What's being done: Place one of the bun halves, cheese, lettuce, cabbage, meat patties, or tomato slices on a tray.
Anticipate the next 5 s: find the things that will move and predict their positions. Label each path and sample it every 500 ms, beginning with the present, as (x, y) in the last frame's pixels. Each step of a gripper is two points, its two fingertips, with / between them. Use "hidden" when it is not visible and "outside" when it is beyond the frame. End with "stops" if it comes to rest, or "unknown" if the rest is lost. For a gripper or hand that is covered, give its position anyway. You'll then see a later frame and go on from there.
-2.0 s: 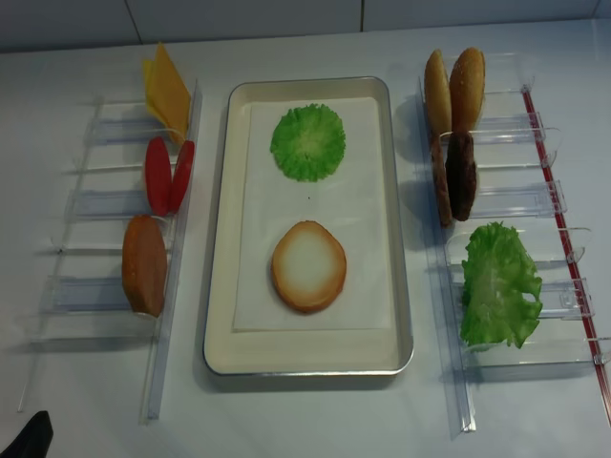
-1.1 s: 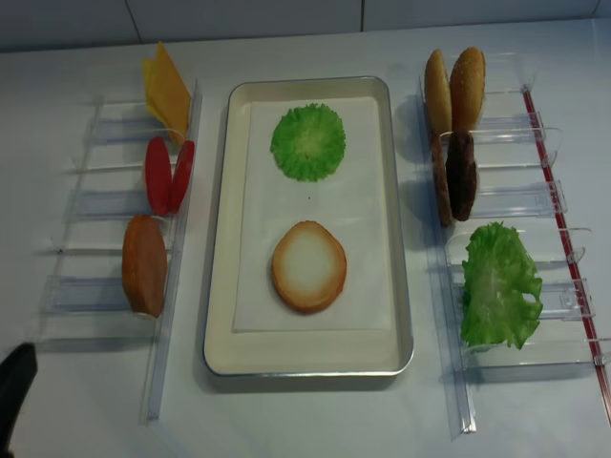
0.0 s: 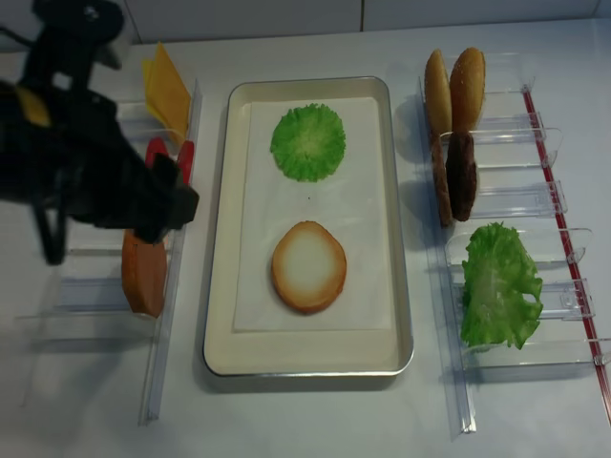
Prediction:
red tomato slice: (181, 177) (181, 177) (181, 177) (181, 177) (181, 177) (181, 177) (181, 177) (201, 191) (224, 208) (247, 226) (285, 226)
black robot gripper: (195, 197)/(170, 193) (219, 189)/(185, 184) (221, 182)/(186, 176) (215, 180)/(180, 174) (208, 182)/(175, 176) (196, 179)/(175, 176) (187, 177)/(178, 175) (203, 189)/(195, 189) (224, 205)/(216, 206) (244, 220)/(236, 223) (277, 218)/(270, 222)

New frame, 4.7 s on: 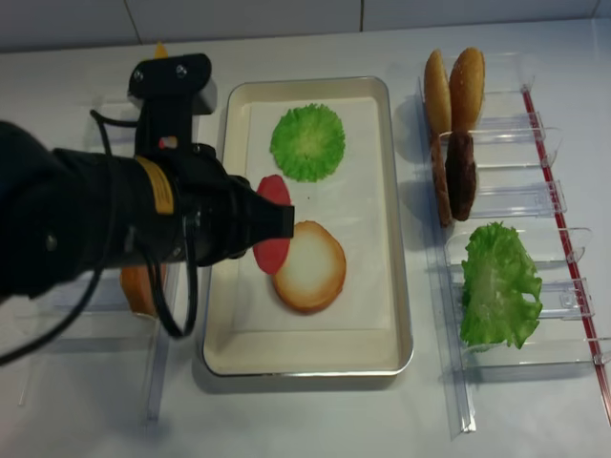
red tomato slice: (272, 224) (295, 228) (312, 235) (311, 248) (311, 250) (309, 253) (307, 256) (306, 258) stops
black robot gripper: (267, 218)/(260, 221) (285, 218)/(278, 223) (298, 221)/(291, 228) (299, 233)/(292, 240) (301, 233)/(291, 241) (305, 230)/(285, 244) (309, 227)/(280, 247) (301, 212)/(269, 232) (288, 191)/(256, 209) (274, 170)/(243, 186) (218, 213)/(194, 226)

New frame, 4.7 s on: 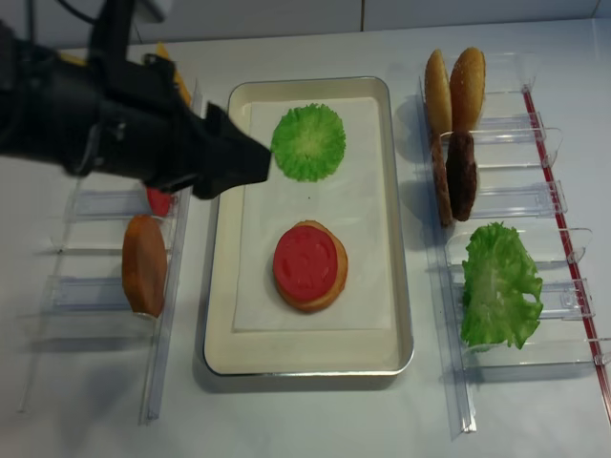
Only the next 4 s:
black robot gripper: (269, 162)/(239, 177) (190, 241)/(168, 253) (111, 321)/(98, 328) (55, 401)/(49, 403) (61, 423)/(56, 426) (58, 430)/(53, 432) (42, 415)/(38, 417) (37, 410)/(33, 412) (36, 410)/(32, 412)

